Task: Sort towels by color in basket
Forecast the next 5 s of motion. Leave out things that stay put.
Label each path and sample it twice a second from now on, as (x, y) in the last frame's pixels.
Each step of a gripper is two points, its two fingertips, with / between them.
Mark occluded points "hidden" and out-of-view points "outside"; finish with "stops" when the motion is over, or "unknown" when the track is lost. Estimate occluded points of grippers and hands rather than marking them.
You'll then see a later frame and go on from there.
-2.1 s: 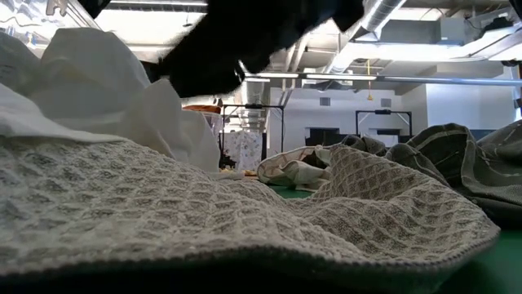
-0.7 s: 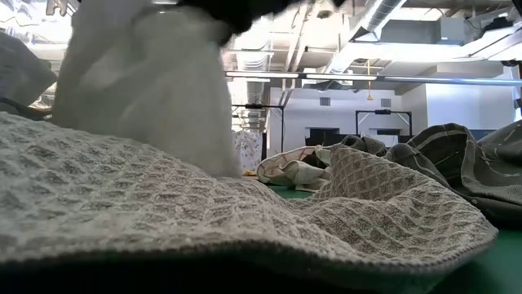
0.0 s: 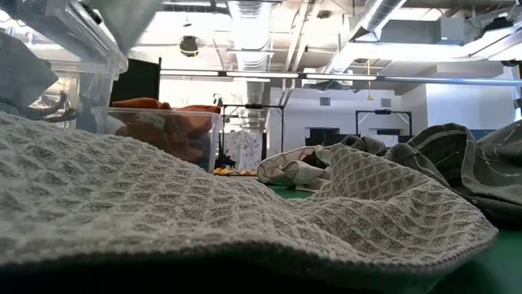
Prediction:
white cloth towel: (118, 7) (57, 7) (65, 34) (81, 38) (90, 32) (88, 35) (86, 39) (85, 38) (83, 34) (75, 39) (80, 39)
light grey waffle towel: (216, 204) (216, 204) (216, 204) (223, 204) (228, 204) stops
clear bin of light towels: (37, 105) (37, 105) (37, 105) (49, 105) (57, 105) stops
robot's left gripper: (104, 58)/(88, 50) (103, 60)/(89, 53) (100, 64)/(87, 59) (104, 48)/(90, 43) (110, 42)/(96, 36) (97, 6)/outside outside (67, 28)/outside (7, 77)/outside outside outside
robot's right gripper: outside outside outside (86, 41)/(86, 42) outside (62, 5)/(63, 7) outside/(69, 6) (72, 14)/(83, 28) outside/(152, 11) (217, 4)/(207, 23) outside

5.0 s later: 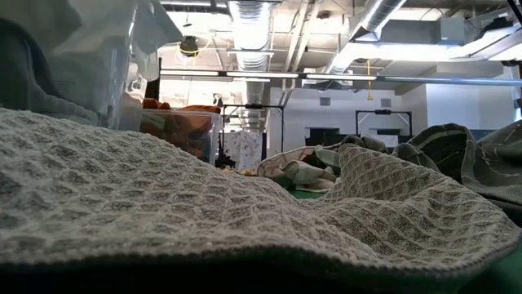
light grey waffle towel: (228, 204) (228, 204) (228, 204) (228, 204) (214, 202) (209, 143) (217, 48) (263, 2) (219, 2) (150, 6) (114, 5)
robot's right gripper: outside outside/(229, 16) outside/(257, 33) (285, 94)/(226, 102) (256, 227)/(203, 207) (242, 214)/(238, 212) (240, 4)/(237, 6) outside outside outside (62, 12)/(63, 14)

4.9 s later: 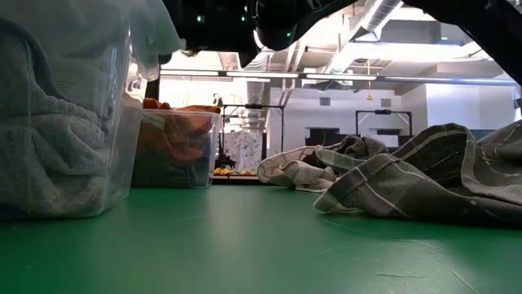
light grey waffle towel: (114, 4) (113, 8) (107, 6) (102, 4) hidden hidden hidden hidden hidden hidden hidden
robot's left gripper: outside outside (14, 26)/outside (1, 77)/outside outside outside outside outside outside outside outside
robot's right gripper: (61, 7)/(62, 9) (62, 13)/(63, 17) outside/(98, 17) outside/(191, 3) (323, 48)/(303, 69) (406, 110)/(377, 125) (441, 155)/(410, 164) (412, 76)/(387, 91) (420, 85)/(404, 95) (410, 92)/(396, 102) (406, 99)/(392, 108)

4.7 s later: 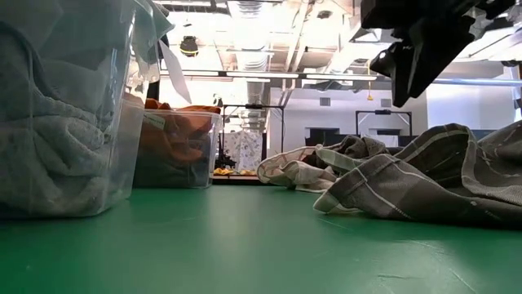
robot's left gripper: outside outside outside (236, 3)/outside (255, 41)/(252, 36) (269, 58)/(266, 55) (237, 33)/(229, 26) (163, 6)/outside outside outside outside
robot's right gripper: (410, 97)/(396, 106) (405, 99)/(391, 108) (405, 99)/(391, 108) (405, 99)/(391, 108) (404, 98)/(390, 107) (399, 95)/(386, 105) (398, 95)/(385, 104) (343, 54)/(337, 71) (322, 29)/(316, 48) (481, 82)/(442, 107) outside/(510, 165)

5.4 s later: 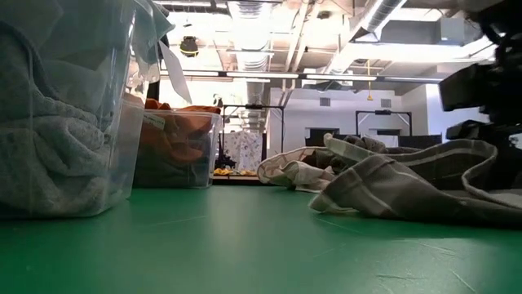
dark grey plaid towel: (454, 183) (434, 183) (417, 183) (390, 177) (333, 148) (273, 95) (241, 44) (211, 43) (189, 75) (184, 93) (181, 103)
robot's left gripper: outside outside outside (144, 6)/(130, 3) (156, 13)/(147, 17) (141, 33)/(134, 37) (132, 19)/(129, 21) (131, 17)/(129, 18) (128, 34)/(127, 37) (133, 30)/(132, 33) (152, 37)/(151, 41)
robot's right gripper: outside/(495, 216) (520, 229)/(473, 218) (469, 216)/(443, 211) (400, 195)/(397, 195) (311, 125)/(309, 125) (267, 69)/(266, 68) (253, 27)/(253, 27) (218, 28)/(219, 27) (195, 54)/(196, 54) (185, 85)/(186, 84) (177, 93)/(177, 93)

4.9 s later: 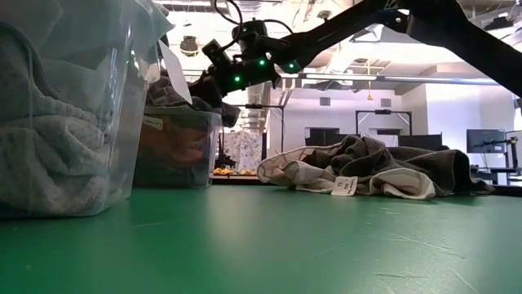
dark grey plaid towel: (181, 103) (181, 103) (181, 107) (179, 114) (175, 124) stops
charcoal terry towel: (393, 166) (393, 166) (393, 166) (393, 166) (393, 166) (393, 166) (394, 167) (394, 168) (402, 173) (400, 172) (392, 169)
cream patterned towel: (343, 174) (343, 174) (343, 174) (343, 174) (343, 174) (343, 174) (343, 174) (343, 174) (364, 176) (358, 176) (338, 176)
robot's left gripper: (143, 36)/(143, 40) (170, 57)/(168, 60) (180, 96)/(176, 96) (175, 119)/(172, 119) (168, 145)/(167, 145) (165, 157)/(165, 157) (170, 119)/(169, 117) (174, 72)/(172, 66) (176, 60)/(167, 51) (175, 39)/(160, 27) (165, 15)/outside
robot's right gripper: (178, 94)/(179, 93) (175, 96)/(176, 95) (175, 97)/(176, 96) (177, 100)/(178, 99) (215, 83)/(212, 82) (296, 107)/(289, 111) (339, 126)/(334, 132) (370, 147)/(365, 153) (396, 184)/(389, 189) (396, 201)/(390, 203) (388, 192)/(387, 192)

